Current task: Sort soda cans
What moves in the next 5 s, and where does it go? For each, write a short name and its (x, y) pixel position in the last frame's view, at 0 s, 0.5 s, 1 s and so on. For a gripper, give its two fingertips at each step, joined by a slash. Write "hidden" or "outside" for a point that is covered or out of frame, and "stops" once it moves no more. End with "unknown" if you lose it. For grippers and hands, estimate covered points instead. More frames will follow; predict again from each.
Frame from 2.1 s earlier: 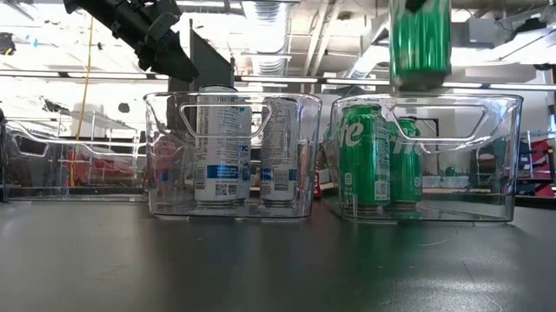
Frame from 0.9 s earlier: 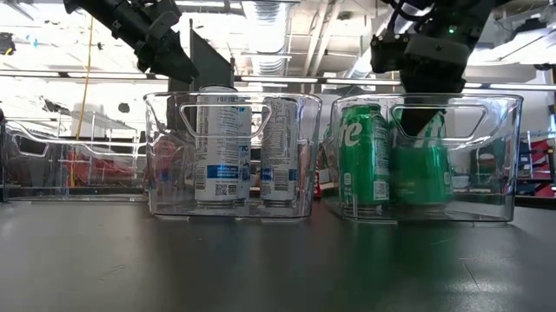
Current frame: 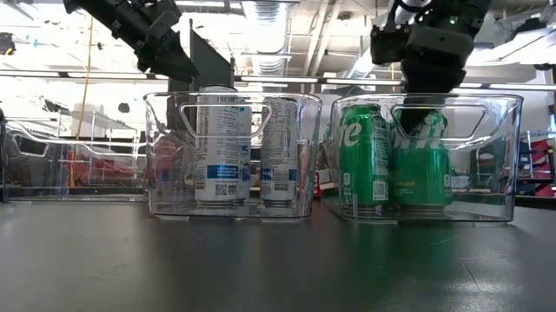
left gripper: (190, 82)/(198, 75) (190, 82)/(198, 75) (188, 86)/(196, 78) (170, 119)/(182, 112) (166, 90)/(172, 86) outside outside outside (0, 68)/(52, 47) (12, 35)/(67, 49) (7, 27)/(47, 50)
right gripper: (406, 136)/(400, 137) (399, 98)/(394, 87) (337, 43)/(347, 21) (311, 36)/(314, 21) (301, 7)/(304, 0) (301, 8)/(304, 0) (298, 2)/(302, 0) (298, 3)/(302, 0) (297, 2)/(301, 0) (268, 6)/(272, 0) outside

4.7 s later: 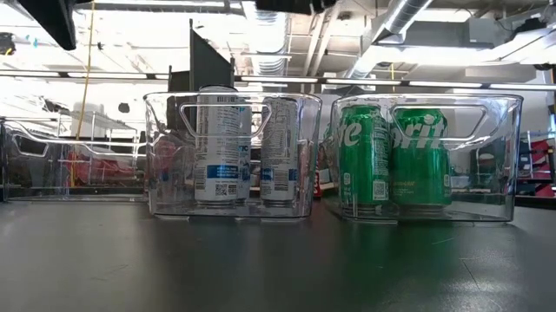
left gripper: (17, 22)/(73, 49) (0, 30)/(30, 51) outside outside outside outside outside outside outside outside outside
right gripper: (256, 8)/(261, 0) outside outside outside outside outside outside outside (288, 19)/(297, 27) stops

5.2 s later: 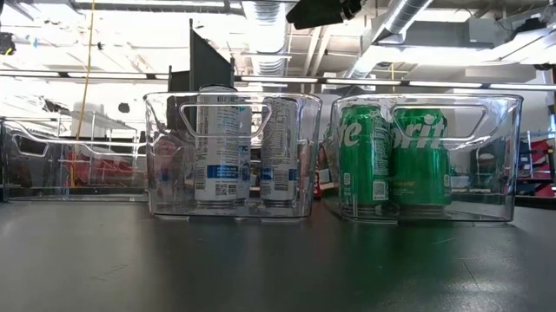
red Coca-Cola can: hidden hidden hidden hidden hidden hidden (75, 19) (105, 45) (155, 88) (163, 139) (165, 159)
left gripper: outside outside outside outside outside outside (68, 12)/(78, 5) (102, 40)/(106, 35) (159, 86)/(152, 84) (166, 136)/(158, 133) (168, 154)/(160, 151)
right gripper: (286, 19)/(295, 28) (286, 19)/(295, 28) (287, 19)/(296, 28) (287, 19)/(297, 28) (287, 20)/(297, 29) (289, 14)/(299, 23) (294, 5)/(301, 14) outside outside outside outside

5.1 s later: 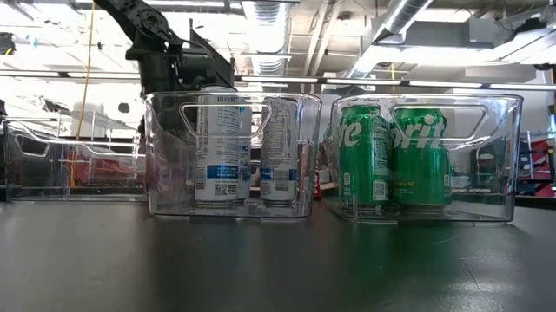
red Coca-Cola can: (165, 161) (171, 163) (175, 164) stops
left gripper: (169, 156)/(161, 153) (175, 157)/(167, 154) (177, 150)/(178, 148) (173, 132)/(191, 130) (163, 105)/(184, 101) (151, 97)/(175, 94) (148, 122)/(177, 120) (147, 141)/(178, 139) (146, 161)/(178, 159) (147, 165)/(178, 164) (147, 166)/(177, 164)

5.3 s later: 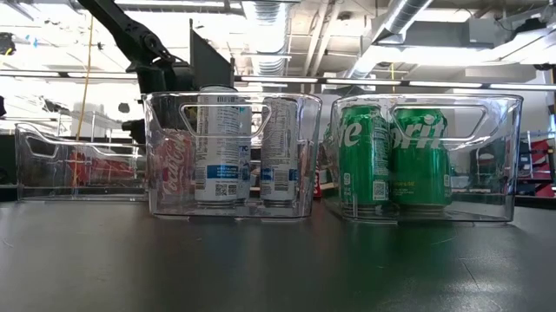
red Coca-Cola can: (160, 166) (160, 166) (155, 165) (143, 115) (122, 84) (129, 133) (135, 161) (138, 162) stops
left gripper: (148, 166)/(177, 165) (147, 166)/(175, 165) (142, 163)/(171, 161) (129, 99)/(158, 98) (137, 74)/(117, 72) (141, 130)/(122, 127) (146, 154)/(129, 151) (148, 150)/(136, 145) (149, 146)/(143, 139) (147, 130)/(150, 122) (144, 96)/(158, 86)

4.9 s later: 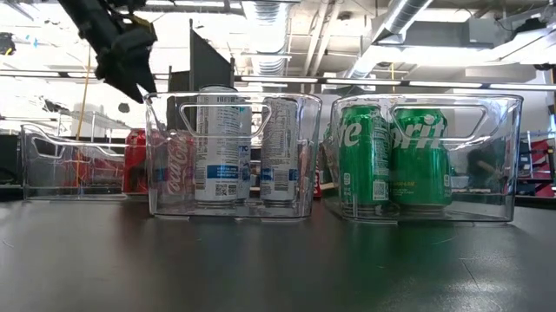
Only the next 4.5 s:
red Coca-Cola can: (307, 170) (307, 170) (307, 170) (307, 170) (307, 170) (307, 170) (307, 170) (310, 169) (301, 150) (279, 88)
left gripper: (142, 103)/(156, 94) (152, 66)/(162, 50) (153, 65)/(163, 49) (156, 75)/(164, 59) (153, 79)/(161, 62) (145, 80)/(155, 62) (145, 80)/(155, 62) (146, 81)/(155, 64) (152, 75)/(160, 58) (173, 64)/(178, 47)
right gripper: outside (328, 21)/(343, 29) (318, 72)/(335, 77) (309, 99)/(328, 106) (296, 123)/(312, 130) (295, 133)/(313, 139) (297, 149)/(316, 153) (299, 156)/(318, 159) (294, 137)/(308, 141) (275, 76)/(285, 79)

